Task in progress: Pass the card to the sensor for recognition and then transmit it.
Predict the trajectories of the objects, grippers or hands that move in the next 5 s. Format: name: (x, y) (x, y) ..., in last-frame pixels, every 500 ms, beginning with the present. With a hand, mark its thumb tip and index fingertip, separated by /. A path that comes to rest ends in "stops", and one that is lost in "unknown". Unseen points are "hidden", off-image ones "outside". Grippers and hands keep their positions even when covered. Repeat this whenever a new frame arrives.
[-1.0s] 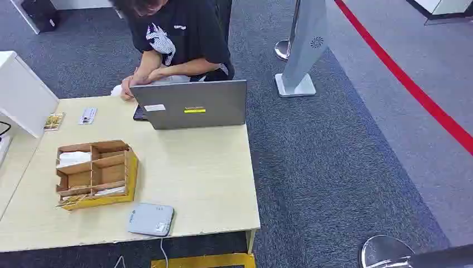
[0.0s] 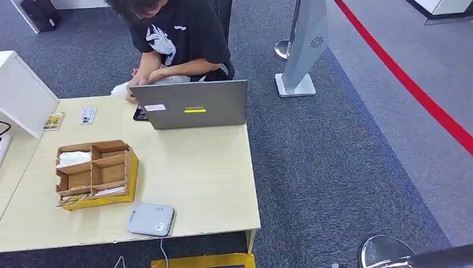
white ID card: (88, 115) (88, 115) (88, 115) (105, 105) (105, 114) (92, 134) (86, 140) hidden (141, 199) (141, 208) (138, 206)
left robot hand: outside outside outside outside outside (86, 150)/(81, 108) (88, 147)/(86, 130) (108, 163)/(107, 152) (145, 206)/(146, 196) (146, 220)/(147, 211) (143, 218)/(144, 208)
right robot hand: outside outside (300, 251)/(311, 245) (289, 244)/(301, 235) (278, 238)/(290, 226) (270, 233)/(283, 220) (266, 230)/(280, 217) (269, 231)/(282, 218) (276, 235)/(289, 222) stops
human hand on the left: (135, 93)/(134, 101) (131, 89)/(130, 97) (124, 79)/(121, 89) (121, 86)/(116, 94) (112, 105)/(105, 112) (98, 126)/(91, 131) (102, 123)/(96, 129) (132, 92)/(134, 99) (131, 88)/(132, 95) (133, 89)/(133, 96) (134, 91)/(134, 99)

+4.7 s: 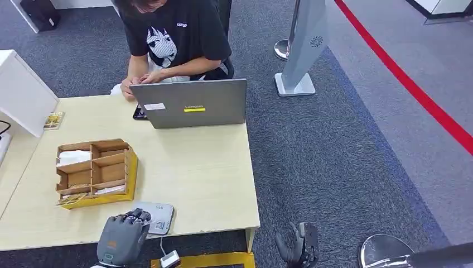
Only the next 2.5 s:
white ID card: (141, 211) (137, 204) (132, 197) (119, 187) (92, 170) (66, 154)
left robot hand: (146, 224)/(148, 215) (141, 214)/(142, 205) (136, 204)/(137, 194) (122, 192)/(122, 181) (94, 175)/(93, 165) (66, 158)/(64, 148)
right robot hand: (278, 235)/(291, 223) (276, 235)/(290, 223) (275, 235)/(288, 222) (272, 235)/(285, 221) (268, 233)/(280, 220) (263, 231)/(275, 218)
human hand on the left: (133, 90)/(133, 97) (134, 92)/(134, 100) (135, 95)/(135, 103) (124, 104)/(125, 112) (95, 123)/(98, 130) (67, 141)/(71, 148)

